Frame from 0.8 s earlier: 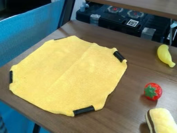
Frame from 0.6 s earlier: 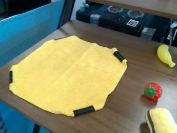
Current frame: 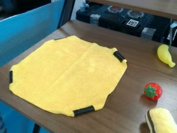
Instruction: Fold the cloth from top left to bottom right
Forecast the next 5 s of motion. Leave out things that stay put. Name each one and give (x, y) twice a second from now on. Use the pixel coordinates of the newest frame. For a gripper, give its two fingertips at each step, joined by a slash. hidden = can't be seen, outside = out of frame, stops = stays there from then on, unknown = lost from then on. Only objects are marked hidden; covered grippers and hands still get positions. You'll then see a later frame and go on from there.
yellow cloth with black taped corners: (68, 76) (68, 76) (68, 76) (68, 76) (68, 76) (67, 76) (67, 75) (67, 74) (69, 82) (69, 85) (68, 87)
black robot gripper: outside (27, 26)/(18, 20) (39, 33)/(32, 26) (55, 34)/(47, 26) (64, 40)/(57, 32) (66, 43)/(61, 38) (63, 44)/(61, 41) (64, 43)/(61, 40) (70, 68)/(65, 66) (71, 88)/(65, 82) (79, 102)/(70, 94)

